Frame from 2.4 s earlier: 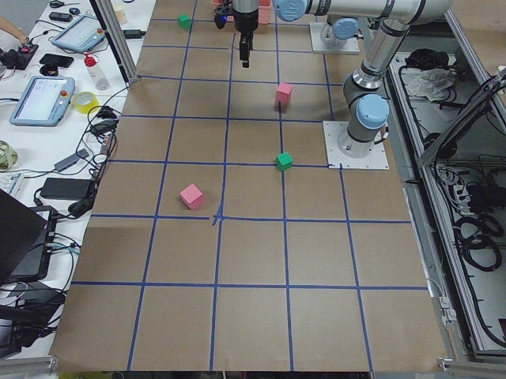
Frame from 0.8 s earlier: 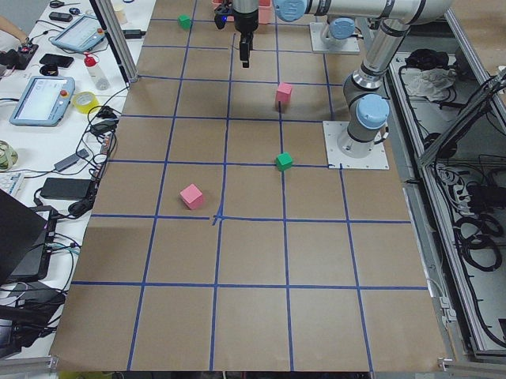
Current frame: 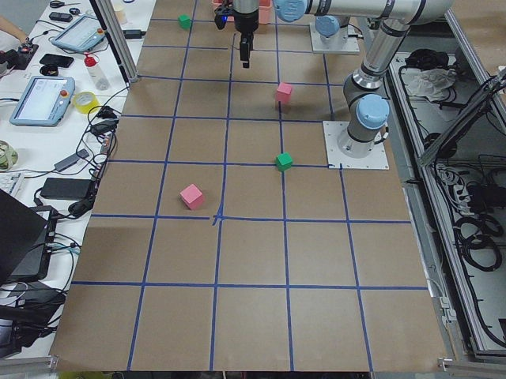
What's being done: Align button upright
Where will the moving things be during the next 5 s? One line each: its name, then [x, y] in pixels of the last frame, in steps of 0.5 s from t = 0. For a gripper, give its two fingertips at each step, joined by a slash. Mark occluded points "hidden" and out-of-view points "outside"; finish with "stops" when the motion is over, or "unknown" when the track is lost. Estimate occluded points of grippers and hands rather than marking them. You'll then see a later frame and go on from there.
yellow-capped black push button: hidden hidden hidden hidden hidden hidden hidden hidden hidden [219, 37] [219, 49]
robot's right gripper: outside outside [247, 7]/outside [248, 13]/[252, 4] [250, 15]/[253, 9] [249, 3]/outside outside outside [232, 10]/[233, 6] [225, 40]/[225, 36] [224, 59]/[224, 55]

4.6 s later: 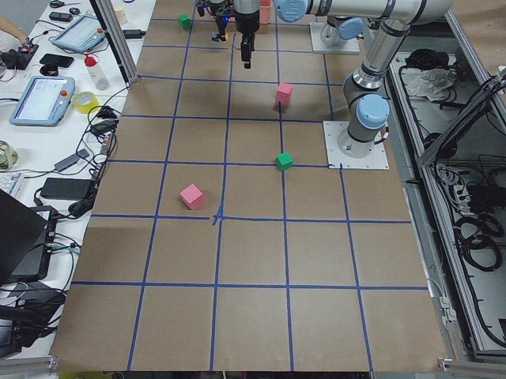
yellow-capped black push button: [219, 37] [219, 51] [219, 65] [220, 72] [220, 77] [220, 79] [220, 81] stops
robot's right gripper: [225, 44]/[225, 40] [224, 60]/[224, 57] [225, 69]/[225, 65] [225, 76]/[226, 73] [227, 82]/[227, 78] [226, 84]/[226, 81] [225, 85]/[226, 82] [225, 85]/[226, 82] [225, 86]/[226, 82] [224, 84]/[225, 78] [222, 79]/[223, 72]

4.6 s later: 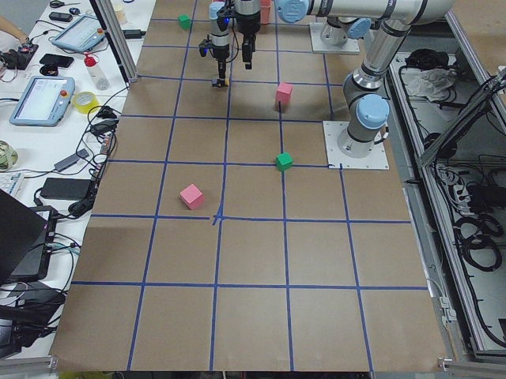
robot's left gripper: [249, 69]/[252, 54] [249, 69]/[252, 54] [249, 69]/[252, 54] [248, 71]/[251, 55] [244, 78]/[247, 62] [244, 82]/[246, 66] [235, 83]/[236, 68] [229, 83]/[228, 68] [229, 81]/[228, 67] [229, 85]/[229, 73] [228, 88]/[228, 76]
robot's right gripper: [224, 84]/[225, 77] [222, 79]/[223, 71] [219, 71]/[221, 63] [221, 61]/[223, 52] [223, 43]/[224, 34] [235, 13]/[236, 4] outside outside stops

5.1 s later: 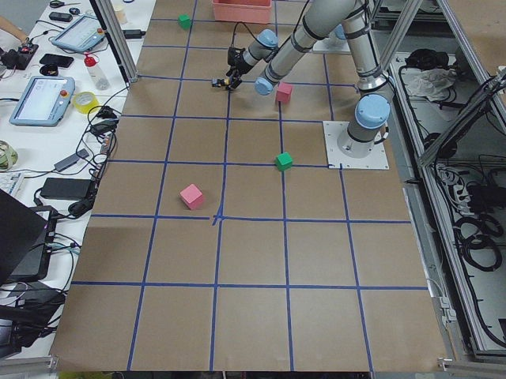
yellow-capped black push button: [221, 83] [221, 83] [221, 80] [222, 70] hidden hidden hidden hidden hidden hidden [229, 72]
robot's left gripper: [228, 89]/[228, 76] [227, 87]/[227, 80] [223, 82]/[224, 76] [224, 73]/[223, 66] [238, 65]/[235, 59] [241, 66]/[237, 59] [240, 68]/[235, 62] [239, 70]/[234, 64] [241, 73]/[232, 62] [234, 68]/[225, 54] [234, 47]/[226, 30]

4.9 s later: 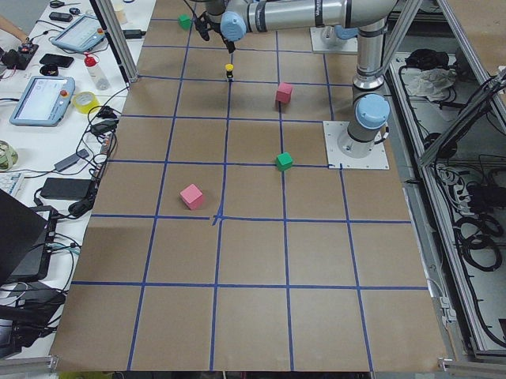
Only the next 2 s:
robot's left gripper: [232, 54]/[223, 37] [243, 38]/[239, 20] [243, 37]/[244, 21] [231, 45]/[232, 28] [226, 49]/[226, 32]

